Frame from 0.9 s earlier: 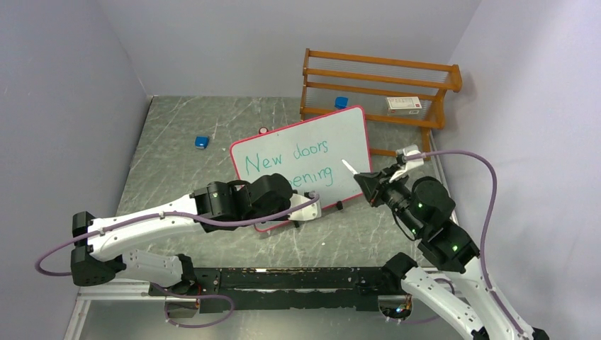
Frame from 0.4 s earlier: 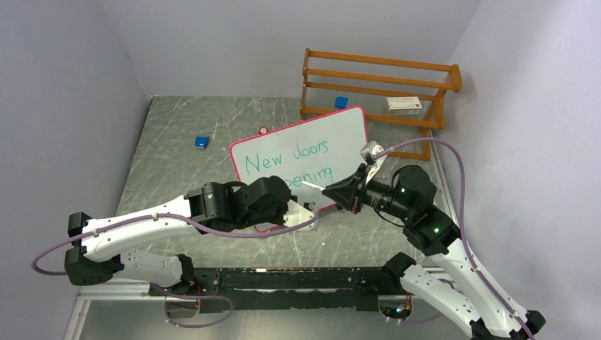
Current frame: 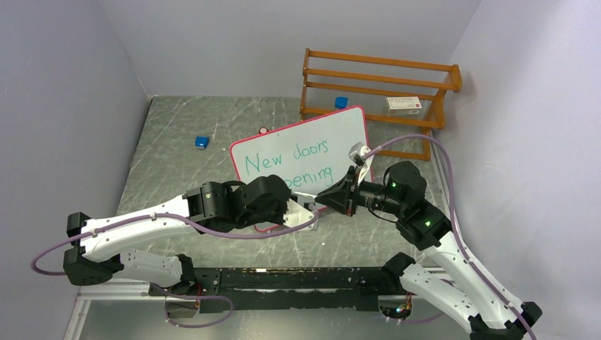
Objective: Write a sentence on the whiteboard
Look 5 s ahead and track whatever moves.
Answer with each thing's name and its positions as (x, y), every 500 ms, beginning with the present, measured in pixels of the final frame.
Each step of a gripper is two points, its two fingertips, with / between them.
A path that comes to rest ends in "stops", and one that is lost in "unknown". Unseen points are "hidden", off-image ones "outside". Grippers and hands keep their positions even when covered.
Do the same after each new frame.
white marker pen: (315, 196) (314, 201) (314, 200) (314, 200) (314, 199) (313, 198) hidden hidden (312, 177) stops
robot's left gripper: (281, 195)/(281, 197) (282, 194)/(282, 197) (285, 195)/(285, 198) (286, 197)/(285, 199) (286, 197)/(286, 199) (292, 197)/(292, 199) (291, 198)/(290, 200) (291, 169)/(296, 193) (260, 141)/(289, 152) (277, 152)/(298, 150) (286, 158)/(295, 155)
robot's right gripper: (316, 197)/(317, 195) (313, 201)/(314, 199) (313, 200)/(314, 198) (312, 200)/(313, 198) (312, 201)/(312, 199) (311, 200)/(311, 198) (307, 200)/(307, 198) (308, 191)/(309, 190) (313, 177)/(315, 176) stops

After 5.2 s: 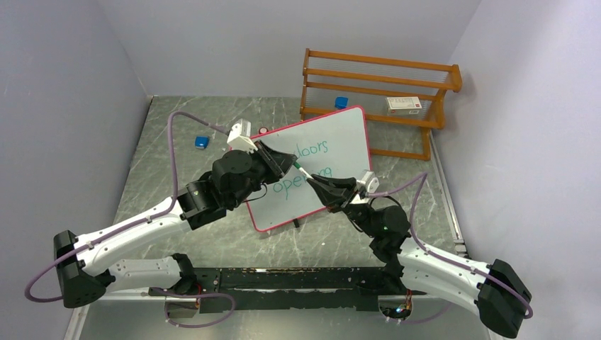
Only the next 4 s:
white marker pen: (309, 177) (309, 175) (307, 175) (314, 166) (355, 163) (393, 182) hidden (383, 207) (383, 207)
green marker cap: (295, 163) (296, 162) (294, 161) (303, 151) (351, 148) (394, 166) hidden (391, 194) (391, 194)
robot's left gripper: (293, 156)/(294, 156) (295, 156)/(296, 155) (294, 155)/(295, 155) (284, 163)/(291, 162) (227, 134)/(251, 132) (185, 141)/(215, 133) (168, 157)/(200, 151) (158, 164)/(191, 159) (122, 171)/(157, 164)
robot's right gripper: (309, 177)/(310, 175) (310, 174)/(311, 172) (308, 173)/(309, 172) (315, 168)/(316, 167) (356, 161)/(358, 161) (394, 179)/(395, 180) (389, 198)/(392, 201) (390, 181)/(408, 203) (423, 158)/(450, 174)

